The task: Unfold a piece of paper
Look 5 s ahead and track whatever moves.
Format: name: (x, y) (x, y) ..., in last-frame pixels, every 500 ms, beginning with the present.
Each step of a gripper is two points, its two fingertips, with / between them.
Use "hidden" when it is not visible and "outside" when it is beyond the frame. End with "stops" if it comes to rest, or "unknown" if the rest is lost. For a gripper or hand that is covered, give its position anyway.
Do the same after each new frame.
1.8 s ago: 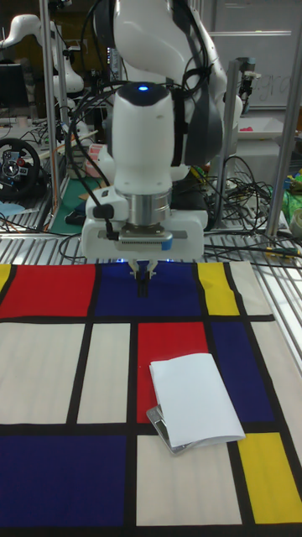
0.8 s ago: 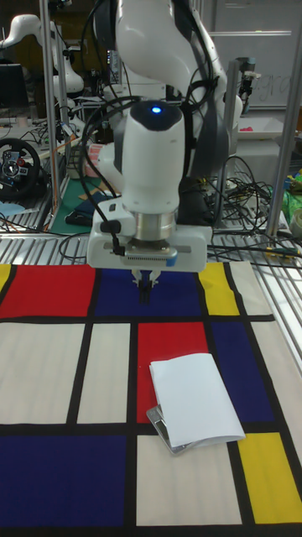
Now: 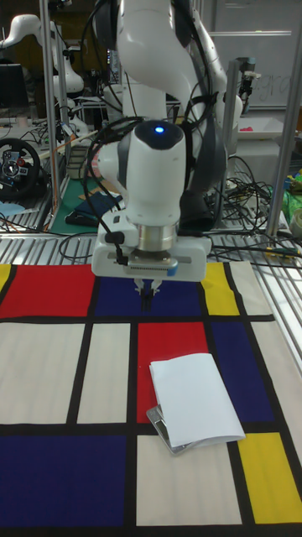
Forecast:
robot gripper: (143, 311)/(149, 311) (142, 321)/(147, 321) (141, 328)/(146, 329) (142, 330)/(147, 330) (144, 331)/(148, 331) (145, 335)/(150, 335) (147, 344)/(153, 344) (148, 353)/(155, 353) (145, 358)/(160, 357) (140, 360)/(166, 358) (135, 361)/(172, 359)

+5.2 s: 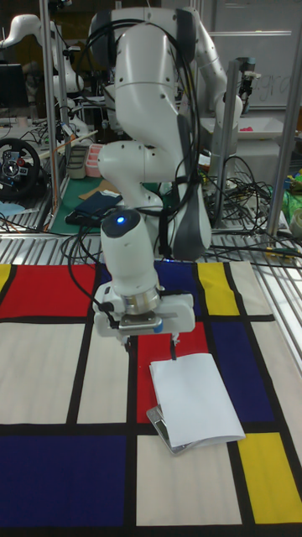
robot gripper: (133, 362)/(174, 359) (135, 365)/(177, 362) (138, 368)/(180, 365) (141, 370)/(183, 368) (144, 370)/(185, 368) (147, 371)/(187, 368) (149, 371)/(189, 368) (153, 369)/(194, 367) (153, 368)/(194, 366) (151, 366)/(191, 365) (149, 366)/(189, 365)

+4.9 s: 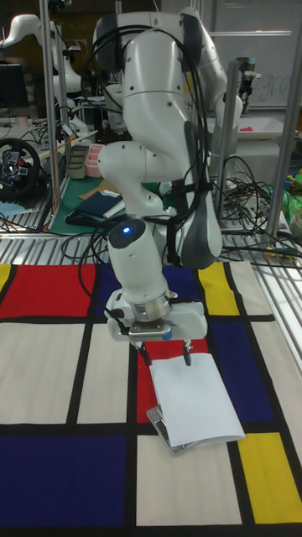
robot gripper: (149, 365)/(189, 365) (148, 368)/(188, 367) (147, 371)/(187, 369) (150, 371)/(190, 368) (154, 370)/(194, 368) (154, 372)/(194, 370) (154, 369)/(194, 369) (153, 365)/(193, 366) (156, 361)/(196, 363) (162, 358)/(202, 358) (168, 354)/(208, 354)

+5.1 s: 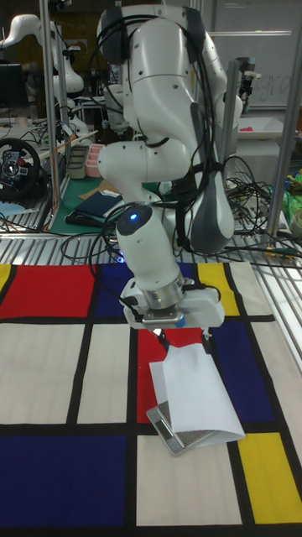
white sheet of paper: (197, 396) (198, 395) (200, 393) (201, 391) (204, 391) (207, 390) (210, 390) (213, 390) stops
robot gripper: (169, 353)/(209, 353) (177, 348)/(218, 349) (187, 343)/(228, 345) (196, 340)/(238, 343) (199, 346)/(243, 350) (206, 346)/(250, 350) (212, 345)/(257, 350) (218, 344)/(262, 351) (218, 346)/(261, 352) (220, 346)/(259, 352) (224, 347)/(255, 351)

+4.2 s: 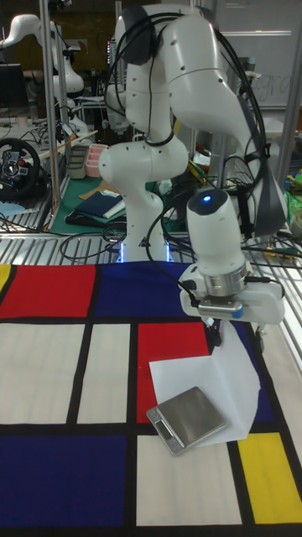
white sheet of paper: (214, 390) (213, 391) (213, 392) (212, 393) (212, 394) (212, 395) (214, 394) (216, 393) (217, 392) (219, 392) (221, 391)
robot gripper: (218, 346)/(261, 352) (221, 346)/(257, 352) (225, 347)/(253, 351) (229, 347)/(249, 350) (233, 347)/(245, 349) (236, 348)/(242, 349) (233, 348)/(246, 349) (231, 348)/(250, 349) (228, 348)/(254, 350) (225, 348)/(258, 350) (223, 349)/(262, 350)

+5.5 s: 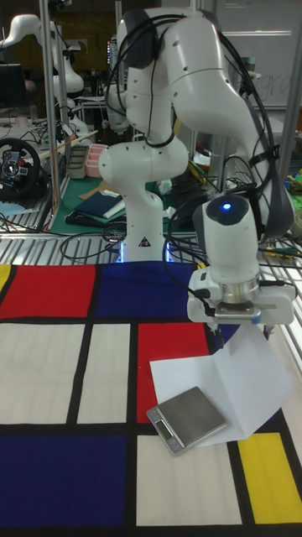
white sheet of paper: (223, 390) (225, 391) (226, 391) (226, 392) (227, 393) (227, 394) (227, 394) stops
robot gripper: (221, 349)/(265, 351) (229, 344)/(274, 346) (235, 341)/(277, 344) (237, 343)/(273, 346) (238, 345)/(269, 347) (240, 347)/(265, 349) (242, 348)/(261, 350) (243, 350)/(256, 352) (245, 352)/(252, 353) (244, 350)/(249, 351) (240, 346)/(245, 345)

